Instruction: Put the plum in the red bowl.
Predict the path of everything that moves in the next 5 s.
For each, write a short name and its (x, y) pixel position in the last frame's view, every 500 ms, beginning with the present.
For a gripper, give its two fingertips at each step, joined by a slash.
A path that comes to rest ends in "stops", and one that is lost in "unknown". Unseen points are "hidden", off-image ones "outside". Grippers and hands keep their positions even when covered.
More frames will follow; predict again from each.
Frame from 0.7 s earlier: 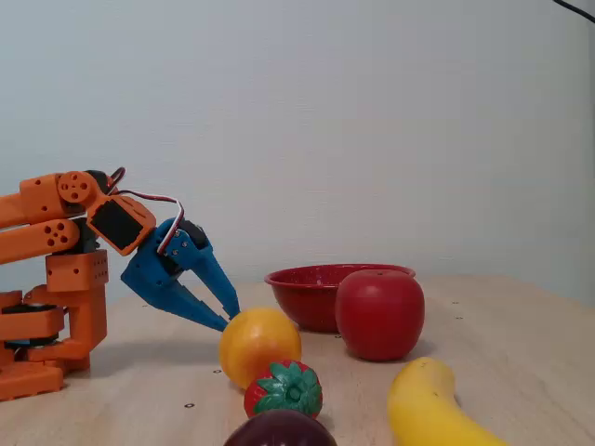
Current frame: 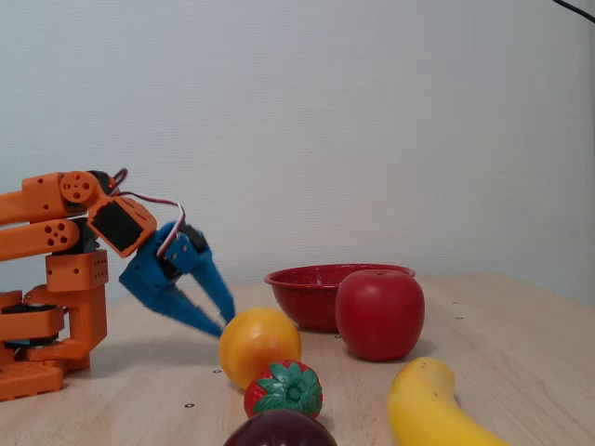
dark purple plum: (280, 440) (280, 440) (280, 440) (280, 440) (280, 440) (280, 440) (286, 441) (292, 441) (288, 441) (298, 219) (337, 89)
blue two-finger gripper: (223, 335)/(232, 325) (235, 289)/(244, 280) (232, 271)/(263, 257) (169, 366)/(314, 323) (162, 412)/(349, 385) (169, 444)/(379, 444) (201, 444)/(397, 442) (205, 444)/(381, 444) (204, 444)/(375, 444) (238, 276)/(379, 221) (315, 128)/(377, 80)

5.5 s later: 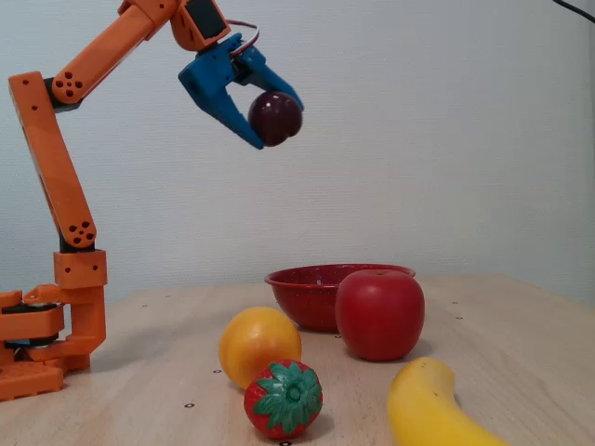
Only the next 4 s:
dark purple plum: (275, 118) (312, 200) (329, 280) (322, 290) (320, 291) (312, 293) stops
blue two-finger gripper: (260, 148)/(302, 110) (291, 223)/(337, 199) (311, 249)/(369, 214) (320, 198)/(351, 177) (299, 163)/(305, 154) (247, 218)/(255, 208) (220, 294)/(226, 284) (224, 336)/(232, 326) (226, 334)/(234, 323)

